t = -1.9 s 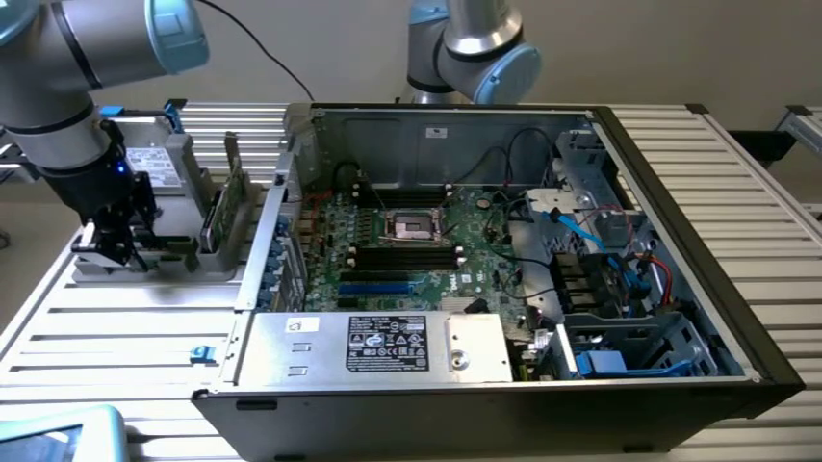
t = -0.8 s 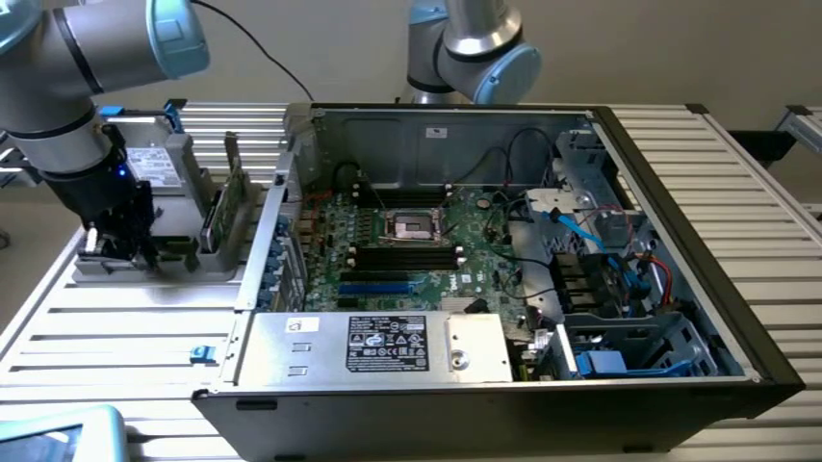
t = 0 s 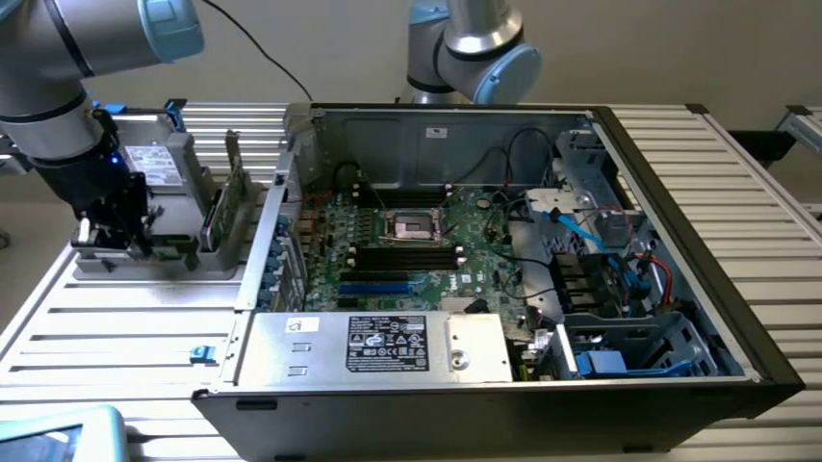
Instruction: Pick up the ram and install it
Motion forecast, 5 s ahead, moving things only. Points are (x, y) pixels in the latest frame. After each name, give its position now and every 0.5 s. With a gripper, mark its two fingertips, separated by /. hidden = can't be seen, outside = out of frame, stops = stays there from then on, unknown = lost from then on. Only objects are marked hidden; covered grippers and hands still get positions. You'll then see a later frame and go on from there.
green RAM stick: (130, 253) (122, 243) (116, 235) (110, 226) (105, 218) (104, 210) (106, 202) (111, 193) (116, 182) (124, 171) (135, 160)
gripper: (142, 252)/(141, 254) (135, 242)/(134, 244) (129, 231)/(128, 234) (124, 224)/(122, 226) (119, 217)/(118, 219) (119, 209)/(118, 211) (123, 200)/(121, 203) (128, 191)/(126, 194) (133, 180)/(132, 182) (142, 168)/(140, 171) (152, 156)/(151, 159)

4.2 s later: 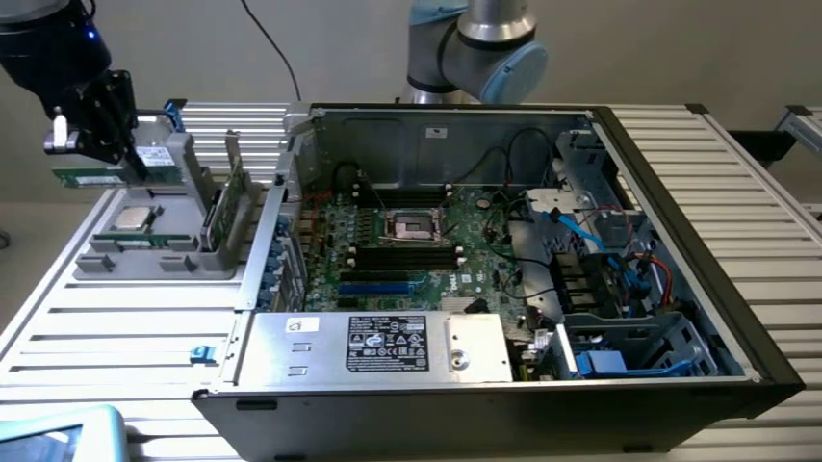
green RAM stick: (118, 177) (129, 166) (139, 155) (150, 144) (161, 133) (182, 132) (203, 130) (226, 130) (249, 130) (271, 131) (294, 131)
gripper: (136, 175)/(135, 178) (146, 163)/(144, 166) (157, 152)/(155, 154) (169, 140)/(167, 143) (181, 131)/(180, 134) (200, 128)/(199, 131) (223, 128)/(222, 130) (246, 128)/(245, 131) (269, 128)/(268, 131) (291, 128)/(291, 130) (314, 128)/(314, 131)

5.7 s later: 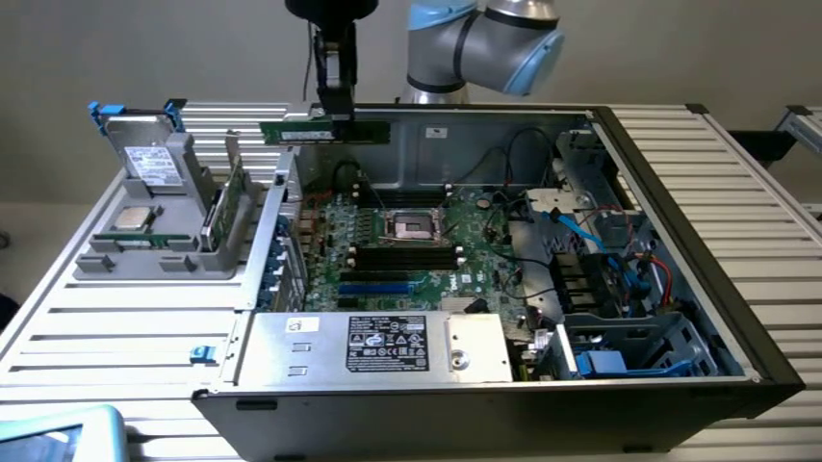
green RAM stick: (325, 132) (344, 134) (361, 135) (374, 137) (386, 138) (393, 140) (397, 144) stops
gripper: (343, 130)/(343, 132) (363, 131)/(363, 134) (380, 134)/(380, 137) (393, 135)/(393, 138) (404, 135)/(404, 137) (410, 137)/(410, 140) (412, 142)/(412, 144) stops

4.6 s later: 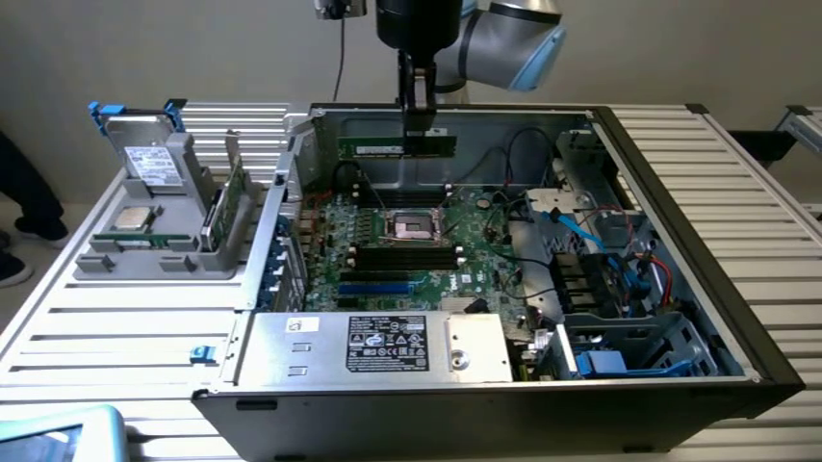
green RAM stick: (397, 148) (397, 149) (398, 151) (398, 153) (398, 155) (399, 161) (402, 167) (404, 174) (404, 181) (405, 188) (406, 195)
gripper: (412, 144)/(413, 147) (413, 145)/(413, 148) (413, 148)/(413, 151) (413, 152)/(413, 155) (413, 153)/(413, 155) (414, 158)/(415, 160) (418, 164)/(418, 166) (419, 171)/(419, 174) (419, 179)/(419, 181) (419, 186)/(419, 188) (419, 193)/(420, 196)

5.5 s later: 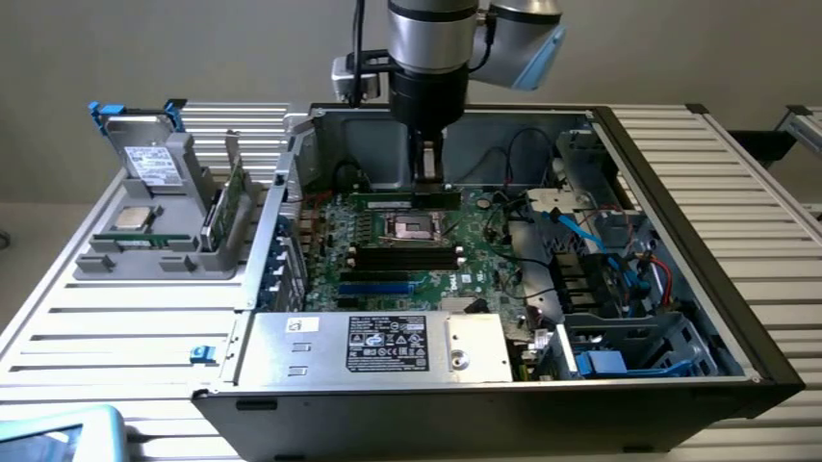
green RAM stick: (407, 203) (407, 207) (408, 212) (408, 217) (408, 221) (408, 225) (408, 229) (407, 232) (406, 236) stops
gripper: (420, 200)/(420, 203) (421, 206)/(421, 209) (422, 211)/(422, 213) (422, 216)/(422, 218) (422, 221)/(422, 223) (421, 225)/(422, 228) (421, 230)/(422, 232) (420, 235)/(420, 237) stops

